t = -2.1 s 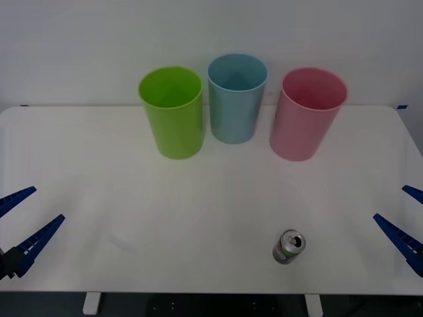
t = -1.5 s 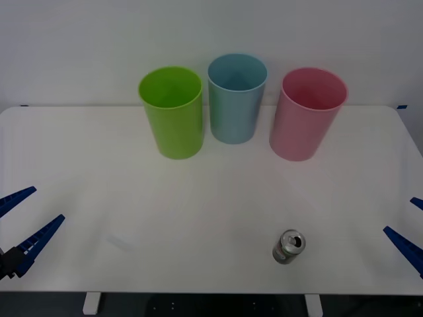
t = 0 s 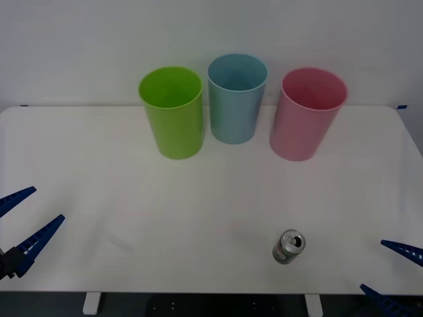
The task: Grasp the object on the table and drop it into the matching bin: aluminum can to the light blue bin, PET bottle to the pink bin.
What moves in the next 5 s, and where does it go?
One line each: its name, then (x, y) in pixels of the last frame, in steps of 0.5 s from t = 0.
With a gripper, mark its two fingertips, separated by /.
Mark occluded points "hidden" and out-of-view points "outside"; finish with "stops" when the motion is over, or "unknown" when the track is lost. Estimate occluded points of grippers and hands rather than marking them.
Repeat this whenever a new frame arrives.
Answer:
aluminum can: (289, 247) (289, 247) (289, 247) (289, 247) (289, 247) (289, 247) (291, 244) (293, 240) (296, 227) (298, 208) (299, 184)
robot's right gripper: (362, 285)/(381, 245) (334, 281)/(353, 241) (312, 271)/(333, 235) (290, 266)/(313, 231) (273, 257)/(296, 224) (268, 254)/(292, 222) (277, 243)/(285, 232) (281, 235)/(282, 233) (283, 221)/(285, 219) (285, 200)/(287, 198) (284, 176)/(286, 174)

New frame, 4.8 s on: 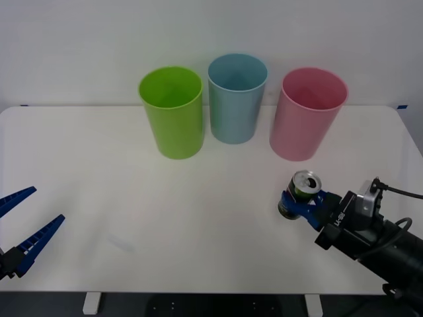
aluminum can: (299, 195) (298, 167) (290, 136) (280, 107) (270, 77) (262, 52) (253, 37) (244, 31) (243, 30) (237, 49) hidden
robot's right gripper: (285, 186)/(287, 185) (283, 158)/(285, 156) (277, 125)/(278, 124) (268, 96)/(270, 95) (257, 69)/(259, 68) (252, 43)/(254, 42) (243, 28)/(246, 28) (235, 22)/(237, 22) (234, 22)/(237, 22) (219, 26)/(249, 21) (217, 28)/(252, 22)

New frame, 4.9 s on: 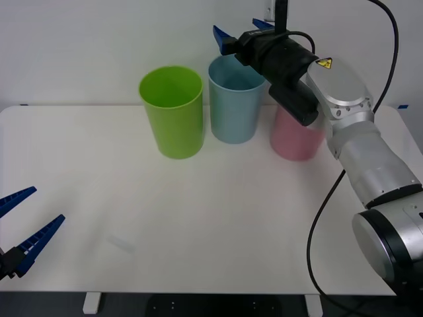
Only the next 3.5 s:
robot's right gripper: (216, 27)/(251, 21) (223, 36)/(258, 28) (237, 65)/(271, 50) (256, 111)/(290, 90) (274, 157)/(306, 129) (296, 187)/(328, 155) (323, 209)/(354, 174) (348, 213)/(373, 177)

